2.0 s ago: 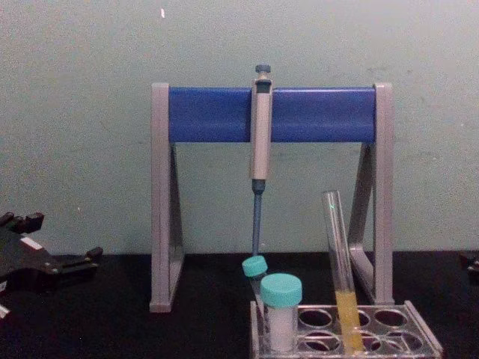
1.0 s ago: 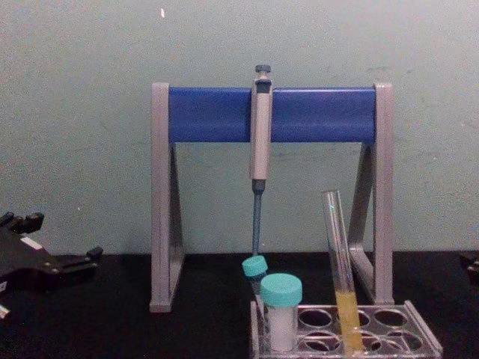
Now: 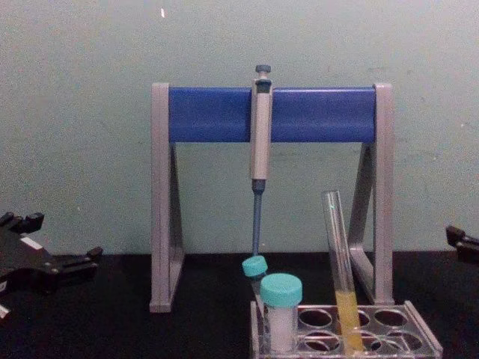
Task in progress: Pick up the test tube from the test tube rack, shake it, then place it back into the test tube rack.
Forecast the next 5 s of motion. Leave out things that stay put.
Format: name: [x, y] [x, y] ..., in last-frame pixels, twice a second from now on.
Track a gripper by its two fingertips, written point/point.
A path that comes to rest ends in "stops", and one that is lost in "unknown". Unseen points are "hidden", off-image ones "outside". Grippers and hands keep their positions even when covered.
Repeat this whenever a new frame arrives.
robot's right gripper: [452, 232]/outside [412, 207]/[463, 173] [365, 211]/[411, 178] [330, 229]/[374, 202] [314, 240]/[358, 219] [310, 242]/[354, 224] [308, 250]/[352, 227] [308, 250]/[352, 226] [310, 248]/[351, 227] [320, 242]/[340, 232] [327, 240]/[338, 234]

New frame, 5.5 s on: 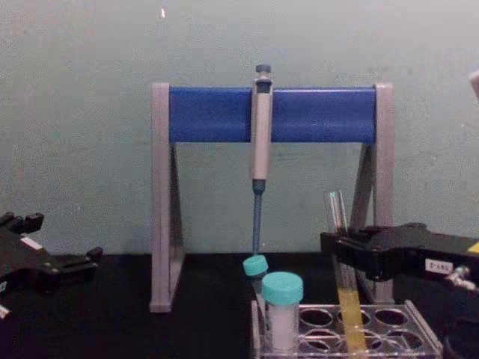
glass test tube with yellow liquid: [347, 280] [350, 258] [358, 194] [372, 186] [364, 184] [367, 201] [414, 203] [404, 179] [356, 171] [376, 191] [410, 183]
robot's right gripper: [327, 240]/[338, 235] [333, 217]/[343, 212] [345, 152]/[356, 148] [361, 143]/[373, 138] [353, 141]/[365, 136] [345, 151]/[354, 146] [406, 161]/[416, 155] [393, 134]/[404, 129] [346, 124]/[357, 120] [362, 142]/[370, 137] [393, 137]/[404, 131]

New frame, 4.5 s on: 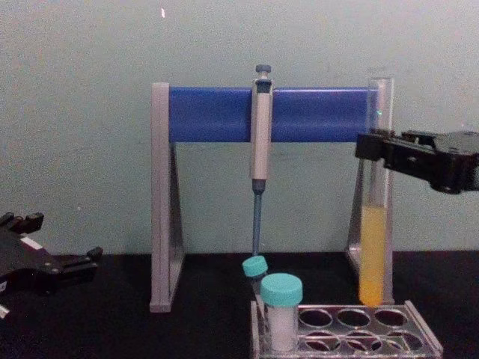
glass test tube with yellow liquid: [376, 191] [410, 183] [391, 170] [358, 173] [395, 188] [397, 176] [370, 175] [365, 209] [358, 224] [353, 239] [351, 252]
robot's right gripper: [362, 142]/[370, 137] [393, 137]/[404, 131] [377, 128]/[389, 123] [348, 124]/[358, 121] [382, 149]/[390, 143] [384, 128]/[395, 122] [361, 138]/[371, 133] [350, 164]/[360, 158] [343, 181]/[353, 175] [340, 196]/[349, 190] [335, 208]/[345, 203]

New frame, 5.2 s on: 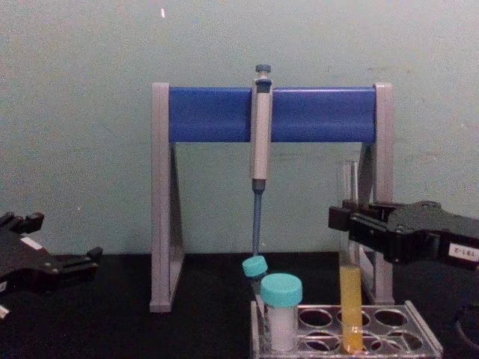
glass test tube with yellow liquid: [350, 257] [347, 266] [345, 274] [345, 279] stops
robot's right gripper: [335, 214]/[344, 208] [330, 223]/[340, 216] [327, 233]/[337, 226] [327, 239]/[336, 233] [328, 241]/[338, 235] [332, 193]/[379, 170] [382, 149]/[438, 134] [411, 203]/[471, 188] [408, 250]/[465, 233] stops

